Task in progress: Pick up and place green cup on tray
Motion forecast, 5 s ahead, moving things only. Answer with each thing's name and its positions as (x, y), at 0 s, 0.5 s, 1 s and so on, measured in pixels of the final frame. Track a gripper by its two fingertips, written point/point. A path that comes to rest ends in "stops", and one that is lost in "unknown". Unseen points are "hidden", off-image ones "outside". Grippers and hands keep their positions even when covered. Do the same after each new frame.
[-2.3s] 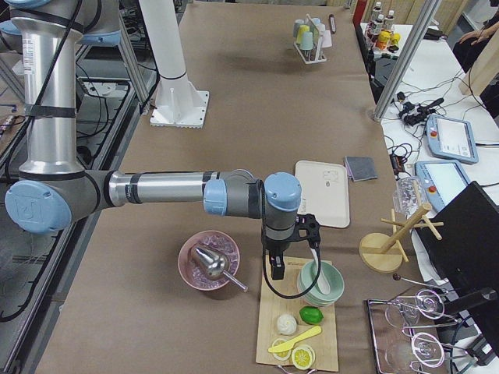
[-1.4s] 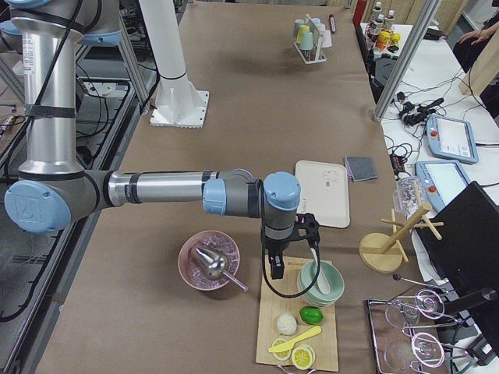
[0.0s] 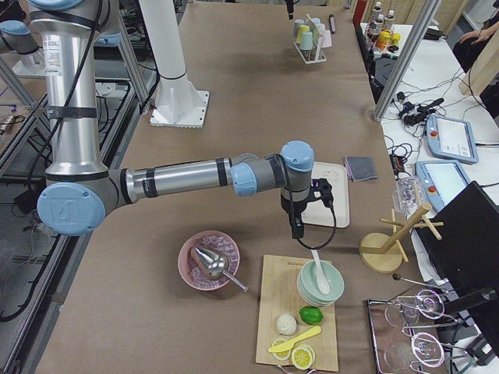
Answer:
cream rectangular tray: (322, 193) (322, 193) (322, 193) (322, 193) (322, 193) (322, 193) (319, 193) (316, 192) (313, 191) (316, 188) (316, 163)
robot's left gripper: (290, 12)/(291, 19) (289, 19)/(284, 29) (290, 18)/(278, 31) (297, 27)/(283, 33) (298, 41)/(287, 39) (296, 43)/(286, 38) (297, 45)/(288, 41) (300, 48)/(292, 44) (305, 45)/(296, 41) (308, 44)/(300, 40) (312, 44)/(304, 40)
robot's right gripper: (290, 215)/(296, 238) (303, 216)/(309, 238) (309, 213)/(314, 233) (309, 215)/(312, 234) (310, 216)/(313, 233) (312, 218)/(314, 233) (313, 222)/(314, 230) (313, 223)/(314, 229) (313, 224)/(313, 226) (315, 218)/(315, 220) (321, 205)/(321, 206)

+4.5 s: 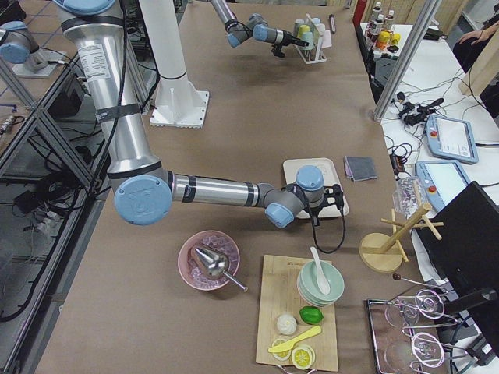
cream rectangular tray: (316, 188) (316, 163) (317, 139) (304, 125) (288, 114) (284, 113) (282, 112) stops
light green cup: (307, 41) (308, 40) (308, 40) (308, 40) (309, 40) (309, 39) (310, 38) (310, 35) (309, 28) (308, 21) (307, 16)
robot's left gripper: (308, 44)/(300, 40) (312, 44)/(304, 40) (316, 44)/(307, 41) (317, 45)/(308, 42) (317, 45)/(309, 43) (317, 45)/(310, 43) (317, 45)/(311, 42) (317, 42)/(312, 39) (316, 37)/(310, 34) (315, 29)/(310, 26) (315, 18)/(310, 19)
robot's right gripper: (315, 218)/(315, 220) (321, 205)/(321, 206) (319, 174)/(319, 175) (298, 141)/(298, 143) (282, 135)/(282, 136) (276, 133)/(276, 134) (276, 132)/(276, 133) (276, 131)/(276, 132) (277, 132)/(277, 136) (286, 122)/(286, 139) (289, 131)/(291, 150)

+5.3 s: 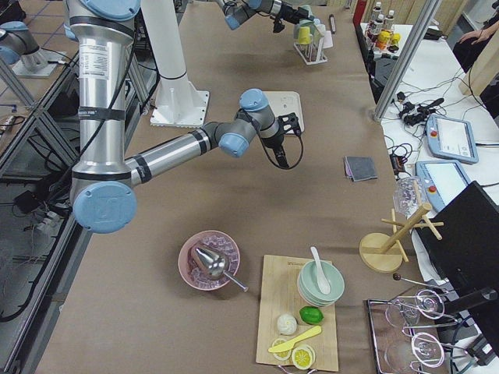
light green cup: (305, 15) (302, 30) (297, 45) (291, 62) (285, 78) (280, 89) (281, 95) (284, 98) (285, 101) (286, 103) (287, 104)
robot's left gripper: (314, 19)/(308, 23) (309, 30)/(300, 40) (306, 43)/(296, 54) (299, 64)/(289, 73) (293, 77)/(284, 86) (288, 89)/(279, 97) (289, 95)/(281, 104) (291, 98)/(283, 107) stops
robot's right gripper: (282, 150)/(287, 167) (275, 192)/(286, 210) (267, 224)/(276, 248) (296, 235)/(304, 262) (307, 218)/(313, 245) (303, 217)/(308, 242) (302, 217)/(307, 242) (301, 219)/(305, 245) (297, 222)/(302, 248) stops

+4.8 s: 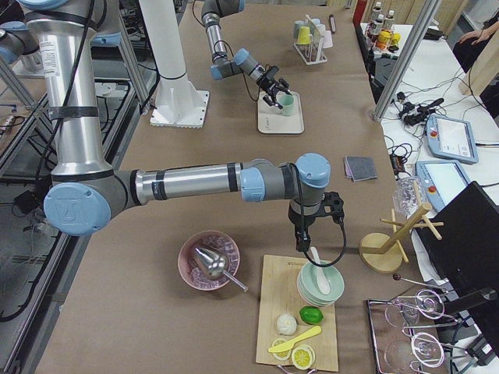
robot's left gripper: (292, 97)/(283, 108) (292, 95)/(283, 107) (295, 87)/(285, 99) (303, 71)/(293, 83) (316, 45)/(308, 57) (328, 15)/(323, 24) outside/(329, 0) outside outside outside outside
robot's right gripper: (295, 223)/(300, 249) (295, 223)/(300, 248) (295, 225)/(300, 250) (294, 227)/(299, 252) (294, 229)/(299, 254) (289, 235)/(294, 260) (289, 242)/(294, 266) (282, 248)/(287, 272) (280, 250)/(284, 275) stops

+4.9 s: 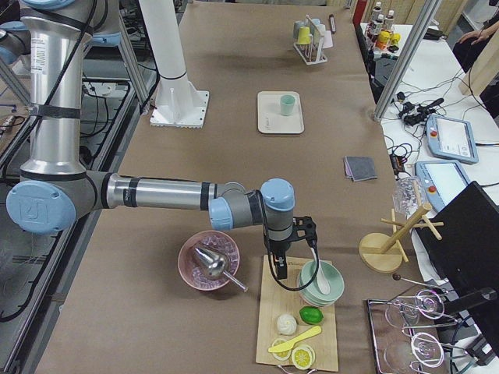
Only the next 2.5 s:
robot's right gripper: (276, 252)/(281, 278) (280, 242)/(284, 268) (280, 233)/(283, 258) (278, 235)/(281, 260) stops

